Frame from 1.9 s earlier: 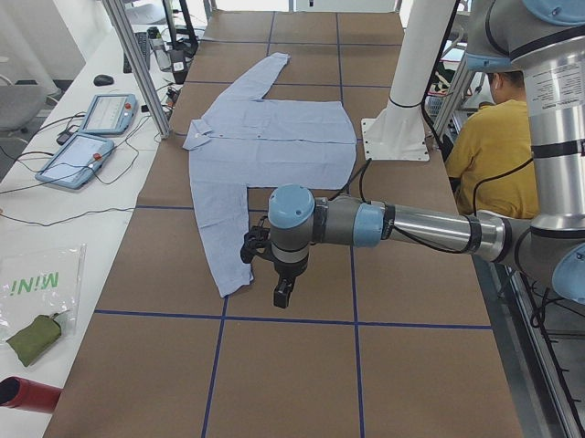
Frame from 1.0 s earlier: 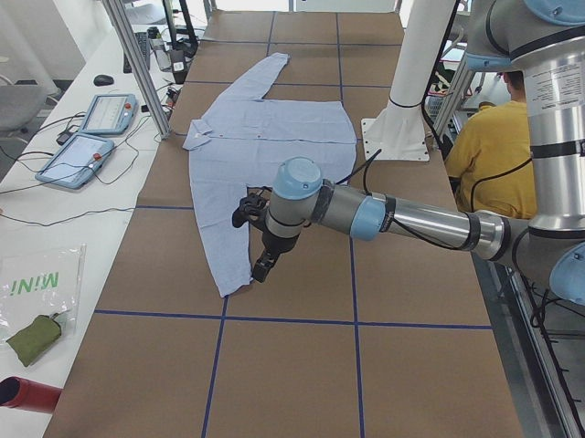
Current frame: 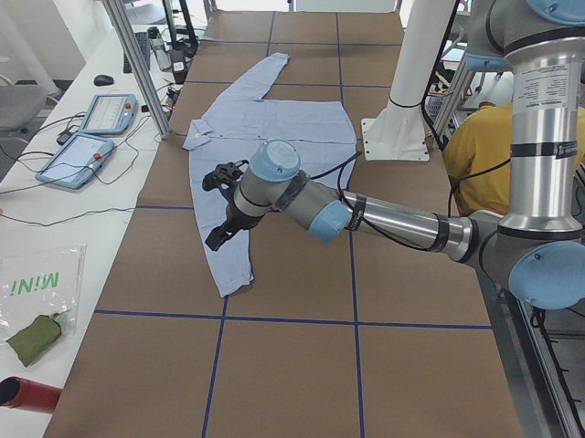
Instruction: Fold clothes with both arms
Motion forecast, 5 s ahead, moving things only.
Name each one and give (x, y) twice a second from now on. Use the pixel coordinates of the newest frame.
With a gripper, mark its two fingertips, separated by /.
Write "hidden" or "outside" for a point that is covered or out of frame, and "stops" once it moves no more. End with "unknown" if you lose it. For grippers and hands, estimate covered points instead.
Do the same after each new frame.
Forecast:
robot's right gripper: (289, 5)/outside (283, 26)/(285, 21) (283, 45)/(287, 40) (284, 54)/(288, 49) (285, 58)/(288, 54) (285, 58)/(287, 56) (285, 56)/(285, 56) (270, 57)/(270, 57) (245, 74)/(245, 73) (238, 95)/(238, 95) (242, 122)/(242, 122)

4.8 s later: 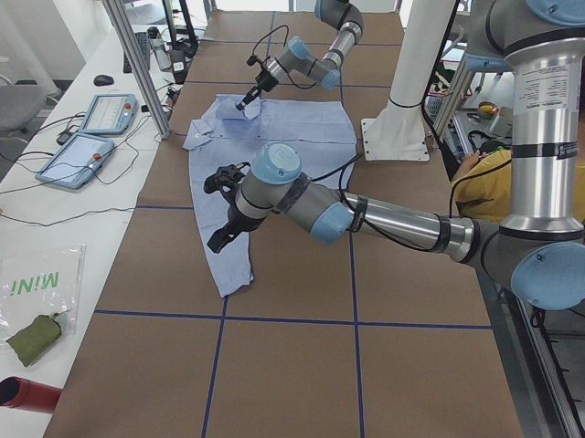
robot's left gripper: (216, 249)/(243, 230) (216, 251)/(242, 231) (216, 252)/(242, 233) (214, 249)/(241, 230) (203, 244)/(231, 228) (213, 247)/(236, 229) (221, 264)/(236, 242) (231, 286)/(240, 264) (240, 289)/(246, 271) (243, 287)/(249, 272) (244, 278)/(245, 275)
robot's right gripper: (239, 110)/(239, 110) (249, 134)/(249, 133) (252, 139)/(253, 137) (245, 138)/(252, 127) (221, 111)/(231, 98) (224, 70)/(229, 60) (244, 32)/(244, 23) (251, 27)/(250, 18) stops

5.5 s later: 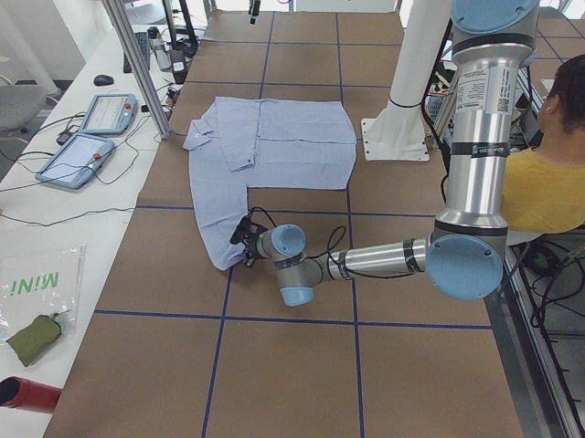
light blue shirt: (255, 159) (259, 154) (264, 149) (268, 144) stops
robot's left gripper: (247, 250)/(247, 250) (242, 195)/(242, 195) (245, 132)/(245, 132) (252, 99)/(252, 99) (258, 102)/(258, 102) (272, 106)/(272, 106) (275, 112)/(278, 101) (281, 125)/(289, 108) (294, 145)/(302, 127) (315, 172)/(319, 153) (327, 189)/(329, 171)
robot's right gripper: (253, 25)/(251, 17) (253, 25)/(251, 17) (253, 25)/(251, 17) (253, 25)/(251, 17) (253, 26)/(251, 17) (253, 26)/(251, 17) (255, 29)/(254, 21) (273, 52)/(275, 44) (304, 69)/(307, 60) (318, 77)/(321, 68) (319, 78)/(321, 68)

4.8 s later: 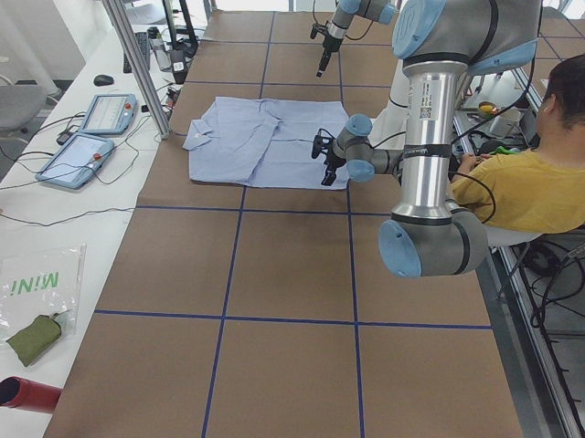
robot's left gripper: (323, 184)/(326, 165) (331, 191)/(333, 175) (335, 190)/(336, 181) (337, 190)/(338, 181) (340, 186)/(340, 186) (340, 180)/(340, 179) (341, 170)/(341, 170) stops
robot's right gripper: (319, 77)/(321, 68) (319, 78)/(321, 68) (320, 78)/(322, 69) (320, 79)/(323, 69) (321, 79)/(323, 70) (322, 80)/(324, 71) (325, 83)/(326, 75) (332, 90)/(333, 82) (334, 96)/(335, 90) (336, 100)/(337, 95) (338, 103)/(339, 99)

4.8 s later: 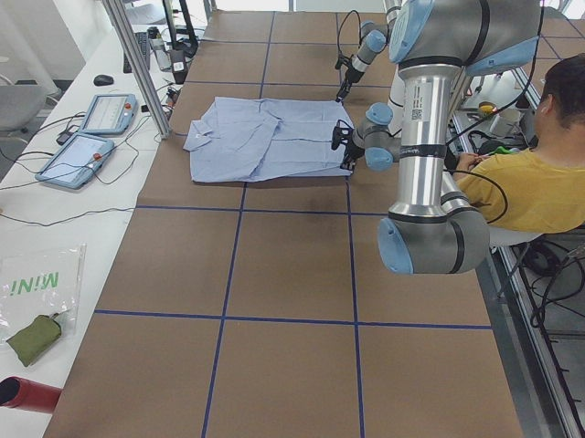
light blue shirt: (269, 141) (269, 141) (269, 141) (269, 137) (274, 135) (283, 134) (284, 134) (276, 137) (268, 139) stops
robot's left gripper: (342, 168)/(342, 168) (342, 167)/(342, 167) (342, 167)/(342, 167) (342, 162)/(342, 162) (354, 141)/(354, 141) (362, 118)/(362, 118) (313, 116)/(313, 116) (263, 121)/(263, 121) (244, 141)/(244, 141) (232, 167)/(232, 167) (229, 171)/(229, 171)
robot's right gripper: (337, 102)/(338, 98) (339, 104)/(339, 100) (340, 103)/(340, 101) (340, 100)/(340, 100) (347, 69)/(347, 69) (342, 47)/(342, 47) (314, 40)/(314, 40) (275, 55)/(275, 55) (252, 68)/(252, 68) (246, 84)/(246, 84) (242, 89)/(242, 89)

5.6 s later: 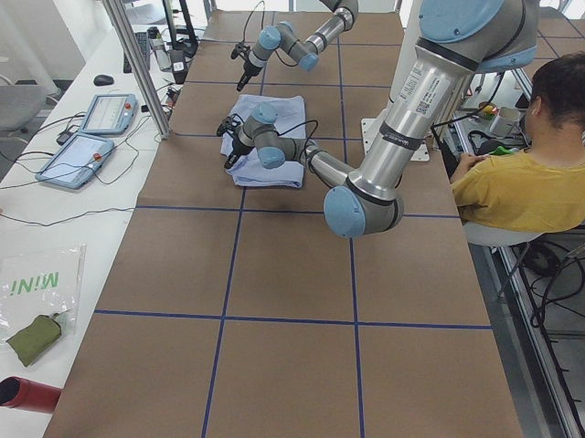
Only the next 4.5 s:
robot's left gripper: (227, 167)/(232, 161) (238, 171)/(250, 156) (258, 181)/(268, 164) (280, 180)/(287, 162) (289, 178)/(292, 171) (291, 181)/(293, 175) (293, 184)/(295, 179) (295, 181)/(295, 181) (296, 184)/(296, 184) (300, 185)/(300, 185)
robot's right gripper: (239, 92)/(243, 86) (245, 86)/(251, 75) stops

